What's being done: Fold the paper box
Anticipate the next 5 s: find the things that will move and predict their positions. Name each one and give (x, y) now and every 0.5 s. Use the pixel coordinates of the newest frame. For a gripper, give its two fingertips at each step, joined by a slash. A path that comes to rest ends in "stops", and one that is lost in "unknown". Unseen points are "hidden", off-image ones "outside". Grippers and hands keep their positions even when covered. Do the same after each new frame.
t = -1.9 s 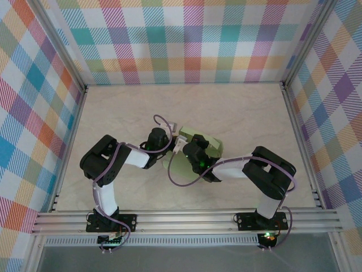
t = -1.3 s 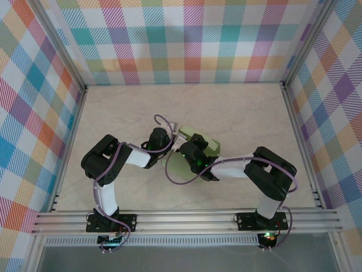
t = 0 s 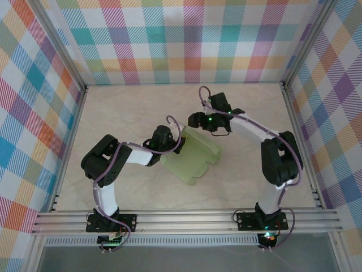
light green paper box: (191, 154) (191, 154) (191, 154) (189, 155) (189, 151) (189, 150) (187, 141) (178, 146) (169, 151) stops
robot's left gripper: (184, 137)/(185, 138) (183, 137)/(185, 138) (181, 139)/(184, 141) (179, 138)/(183, 140) (184, 136)/(184, 136) (184, 136)/(185, 136) (178, 125)/(178, 126) (163, 128)/(164, 128) (160, 138)/(160, 138) stops
robot's right gripper: (189, 123)/(200, 126) (186, 129)/(194, 132) (187, 130)/(193, 133) (187, 130)/(193, 133) (187, 129)/(192, 132) (187, 128)/(195, 132) (206, 119)/(216, 125) (211, 130)/(223, 134) (211, 131)/(222, 136) (209, 132)/(220, 138) (210, 133)/(220, 139)

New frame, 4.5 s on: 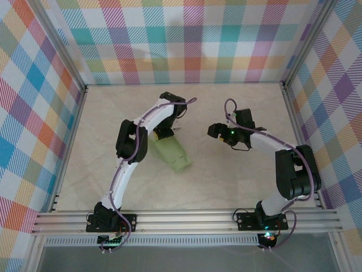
light green paper box: (167, 151) (168, 151) (169, 151) (169, 150) (168, 148) (167, 148) (167, 148) (164, 146) (161, 144) (171, 139) (191, 133)
robot's left gripper: (157, 137)/(157, 138) (157, 137)/(157, 138) (160, 134)/(164, 140) (161, 130)/(165, 137) (162, 118)/(169, 127) (117, 108)/(138, 107) (106, 143)/(122, 131) (112, 142)/(128, 130) (113, 142)/(128, 130) (116, 143)/(131, 132) (130, 144)/(146, 135)
robot's right gripper: (209, 132)/(220, 138) (210, 134)/(220, 139) (211, 134)/(222, 140) (211, 134)/(221, 140) (210, 133)/(220, 137) (189, 122)/(196, 114) (169, 129)/(171, 118) (167, 133)/(167, 126) (169, 133)/(169, 132) (181, 129)/(181, 128) (209, 142)/(210, 142)

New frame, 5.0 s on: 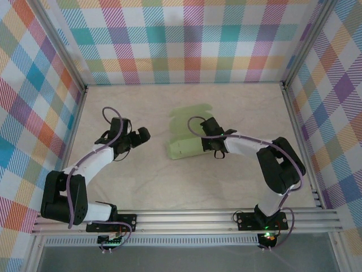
robot's right gripper: (209, 142)/(210, 142) (202, 137)/(211, 136) (206, 138)/(208, 138) (207, 138)/(208, 138) (207, 137)/(207, 137) (207, 135)/(207, 135) (205, 137)/(208, 135) (202, 134)/(210, 132) (207, 134)/(213, 134) (206, 135)/(210, 136) (206, 137)/(210, 139)

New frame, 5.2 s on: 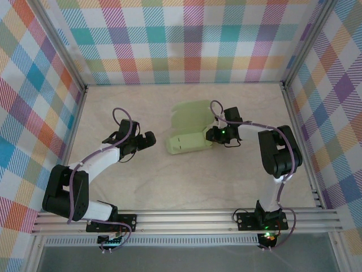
light green paper box: (192, 129) (200, 127) (198, 128) (198, 129) (197, 128) (197, 128) (196, 126) (195, 126) stops
robot's left gripper: (134, 146)/(152, 139) (135, 147)/(152, 140) (136, 147)/(153, 140) (138, 146)/(154, 140) (140, 147)/(156, 140) (151, 146)/(164, 140) (173, 129)/(181, 130) (173, 130)/(180, 129) (178, 128)/(182, 128) (182, 130)/(185, 128) (182, 130)/(186, 126)
robot's right gripper: (207, 138)/(210, 139) (213, 141)/(214, 141) (216, 139)/(217, 139) (213, 136)/(218, 135) (215, 135)/(215, 135) (215, 135)/(215, 135) (213, 135)/(213, 135) (212, 135)/(212, 135) stops

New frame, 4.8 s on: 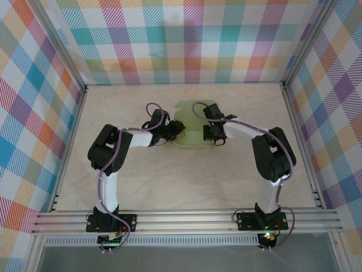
light green paper box: (194, 126) (193, 124) (191, 128) (190, 128) (190, 128) (190, 128) (189, 128) (193, 122) (199, 115) stops
robot's left gripper: (182, 131)/(185, 128) (183, 128)/(185, 124) (176, 128)/(181, 123) (167, 145)/(174, 138) (173, 146)/(179, 140) (176, 143)/(181, 139) (183, 146)/(188, 143) (163, 132)/(174, 127) (136, 139)/(148, 126) (163, 132)/(172, 123) (167, 132)/(173, 127)
robot's right gripper: (210, 136)/(210, 136) (208, 137)/(208, 137) (207, 137)/(207, 137) (207, 137)/(207, 137) (207, 137)/(207, 137) (206, 137)/(206, 137) (206, 138)/(206, 138) (207, 137)/(207, 137) (209, 133)/(209, 133) (204, 129)/(204, 129) (205, 131)/(205, 131)

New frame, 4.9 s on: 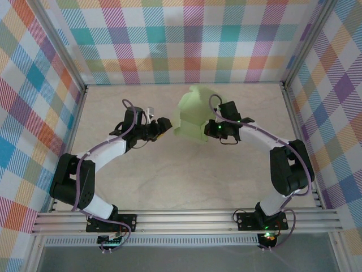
light green paper box: (200, 115) (198, 117) (197, 120) (198, 124) (194, 128) (193, 129) (193, 129) (192, 131) stops
robot's left gripper: (165, 132)/(173, 126) (168, 132)/(172, 128) (175, 134)/(179, 130) (180, 138)/(184, 135) (180, 144)/(183, 142) (180, 148)/(183, 146) (179, 148)/(182, 146) (179, 148)/(181, 147) (175, 147)/(177, 146) (174, 147)/(174, 147) (168, 148)/(175, 147)
robot's right gripper: (205, 132)/(205, 132) (207, 133)/(207, 133) (207, 135)/(207, 136) (209, 138)/(209, 138) (210, 138)/(210, 138) (210, 138)/(210, 138) (209, 139)/(209, 139) (208, 140)/(208, 140) (205, 142)/(205, 142) stops

